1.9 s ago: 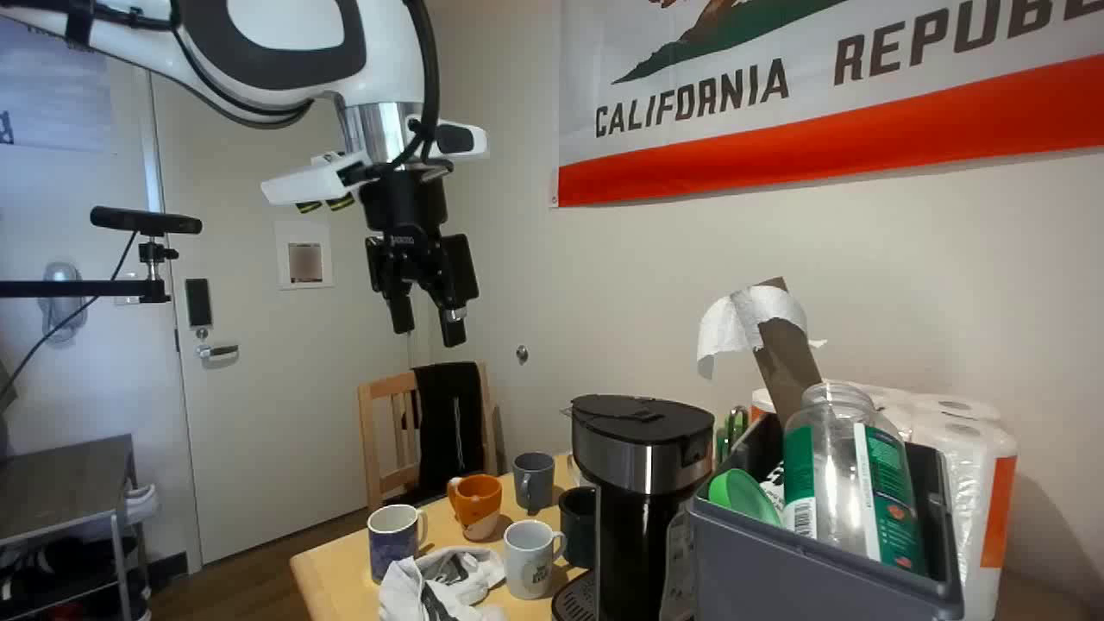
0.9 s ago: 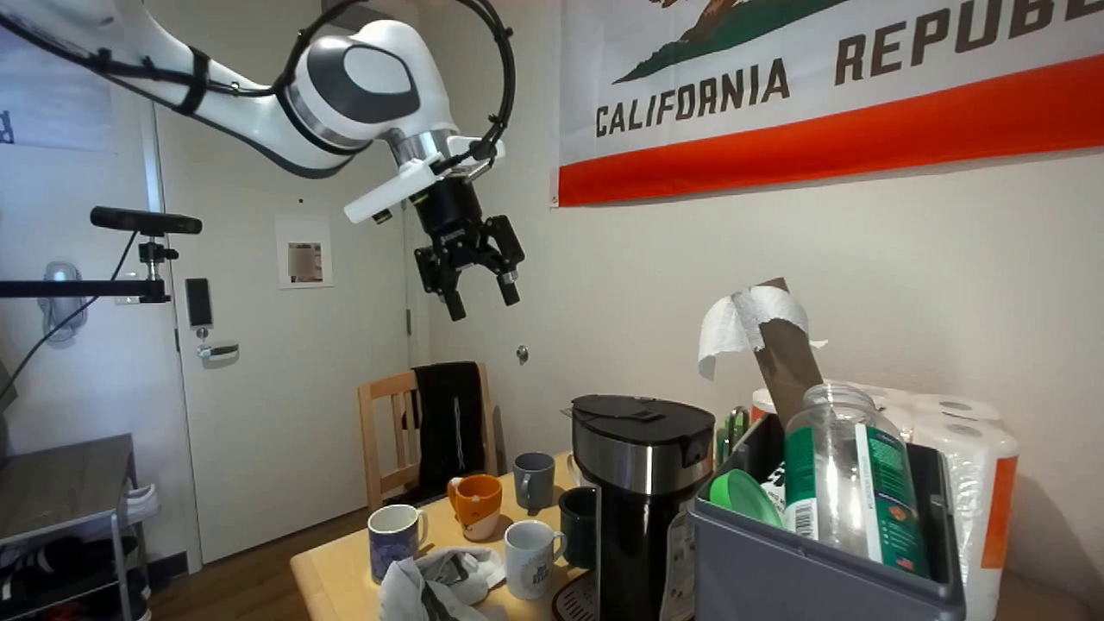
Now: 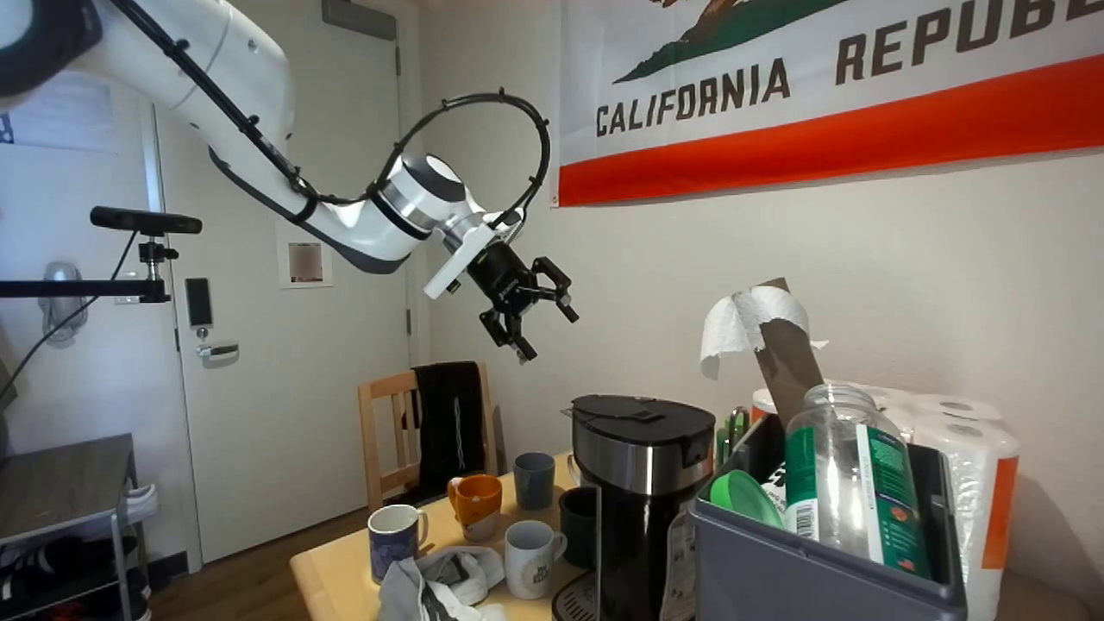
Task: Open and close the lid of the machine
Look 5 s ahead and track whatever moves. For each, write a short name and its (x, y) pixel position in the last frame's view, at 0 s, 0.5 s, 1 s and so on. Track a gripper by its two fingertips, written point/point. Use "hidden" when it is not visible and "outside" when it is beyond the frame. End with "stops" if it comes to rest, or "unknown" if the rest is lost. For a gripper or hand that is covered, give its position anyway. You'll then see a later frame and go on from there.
gripper: (574, 321)/(535, 355) (591, 346)/(554, 381) (600, 362)/(564, 398) (610, 364)/(576, 401) (613, 361)/(579, 398) (613, 342)/(579, 380) (593, 352)/(558, 384) (594, 358)/(558, 390) (609, 367)/(574, 402) (616, 367)/(581, 404) (627, 358)/(591, 397)

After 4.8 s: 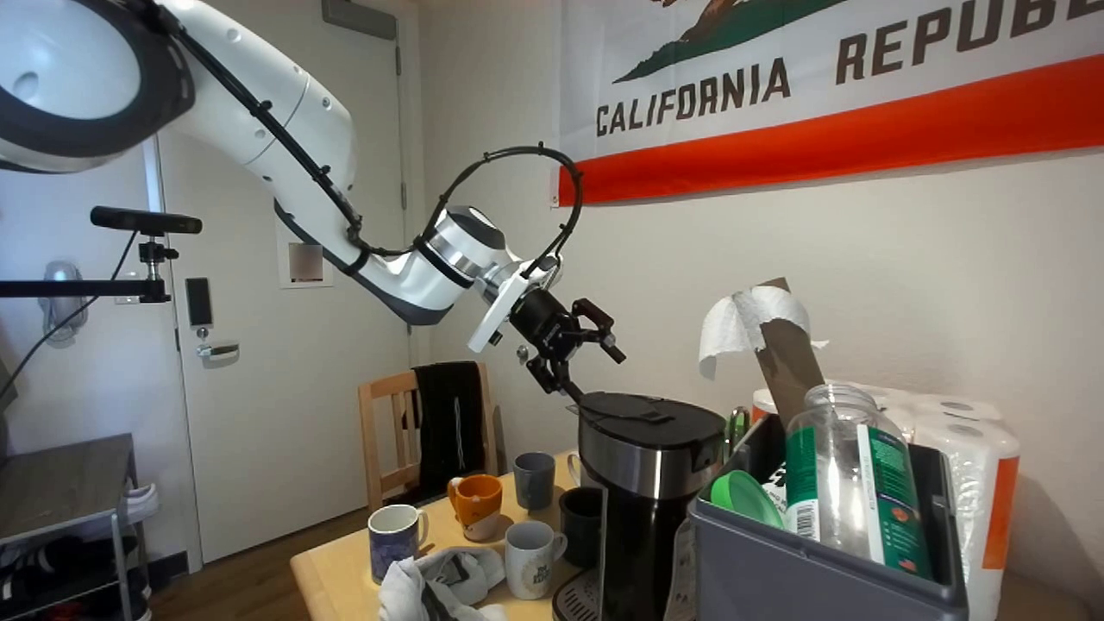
black coffee maker lid: (626, 407) (628, 402) (630, 396) (631, 390) (630, 380) (628, 371) (628, 369) (626, 370) (623, 377) (619, 392) (616, 407)
gripper: (621, 362)/(586, 400) (631, 351)/(596, 392) (633, 338)/(598, 380) (633, 322)/(600, 366) (633, 310)/(601, 355) (640, 306)/(608, 353) (634, 313)/(599, 355) (619, 325)/(579, 346) (608, 336)/(566, 344) (587, 369)/(546, 369) (577, 398)/(537, 395)

